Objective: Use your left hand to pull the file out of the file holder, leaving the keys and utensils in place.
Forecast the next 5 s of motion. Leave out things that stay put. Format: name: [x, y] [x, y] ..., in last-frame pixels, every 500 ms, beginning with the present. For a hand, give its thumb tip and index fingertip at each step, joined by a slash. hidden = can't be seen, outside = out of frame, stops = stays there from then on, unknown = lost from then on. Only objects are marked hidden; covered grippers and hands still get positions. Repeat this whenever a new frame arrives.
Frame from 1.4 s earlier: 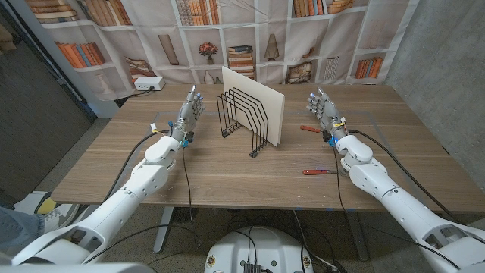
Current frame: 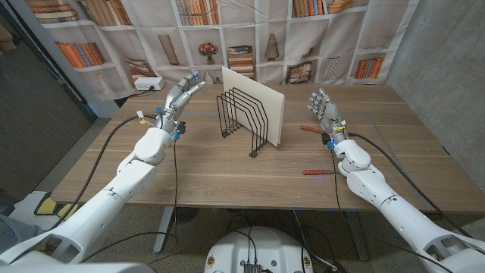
left robot hand: [204, 83]/[197, 73] [211, 82]/[203, 67] [218, 81]/[208, 61] [224, 80]/[218, 55] [230, 79]/[229, 53] [234, 78]/[238, 55] [235, 77]/[243, 58] [236, 78]/[248, 63] [239, 80]/[255, 69] [242, 83]/[258, 73] [244, 86]/[258, 77]
right robot hand: [321, 89]/[313, 95] [323, 90]/[315, 95] [325, 91]/[317, 96] [327, 91]/[318, 97] [328, 92]/[319, 98] [330, 93]/[321, 99] [333, 93]/[323, 99] [335, 92]/[325, 98] [336, 92]/[326, 98] [338, 93]/[327, 99] [339, 95]/[329, 100]

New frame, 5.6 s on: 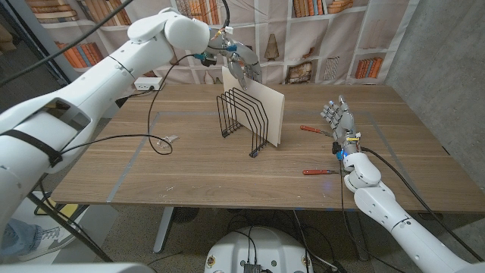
beige file folder: [252, 105] [251, 106] [250, 106] [249, 106] [249, 104] [250, 98] [251, 86] [252, 78] [252, 70] [253, 62] [254, 54]
left robot hand: [246, 89]/[258, 81] [247, 89]/[258, 82] [248, 90]/[257, 82] [249, 90]/[256, 83] [251, 88]/[257, 80] [252, 81]/[259, 73] [255, 68]/[261, 61] [256, 58]/[263, 51] [256, 49]/[263, 42] [256, 41]/[263, 34] [256, 32]/[263, 25]

